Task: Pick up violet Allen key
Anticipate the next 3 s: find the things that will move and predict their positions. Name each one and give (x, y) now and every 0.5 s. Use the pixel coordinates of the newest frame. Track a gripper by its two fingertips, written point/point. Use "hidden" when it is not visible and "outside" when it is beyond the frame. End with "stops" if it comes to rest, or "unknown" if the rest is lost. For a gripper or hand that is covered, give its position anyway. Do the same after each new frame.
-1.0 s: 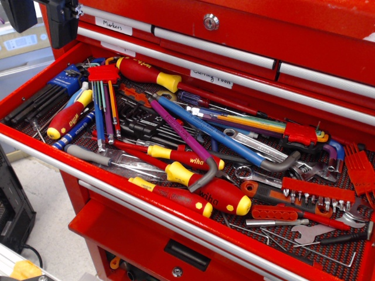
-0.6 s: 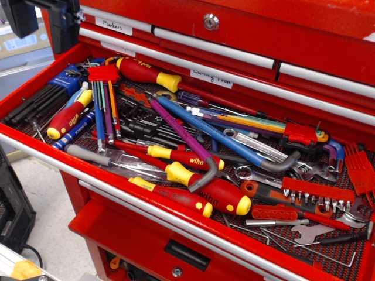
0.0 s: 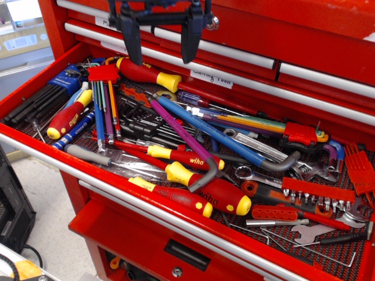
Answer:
violet Allen key: (187, 139) (187, 139) (187, 139) (187, 139) (186, 138) (187, 122) (159, 68)
black robot gripper: (137, 64)/(187, 63) (165, 101)/(209, 95) (182, 135)/(222, 127) (177, 155)/(213, 151) (176, 150)/(197, 147) (179, 136)/(196, 133) (151, 80)/(169, 76)

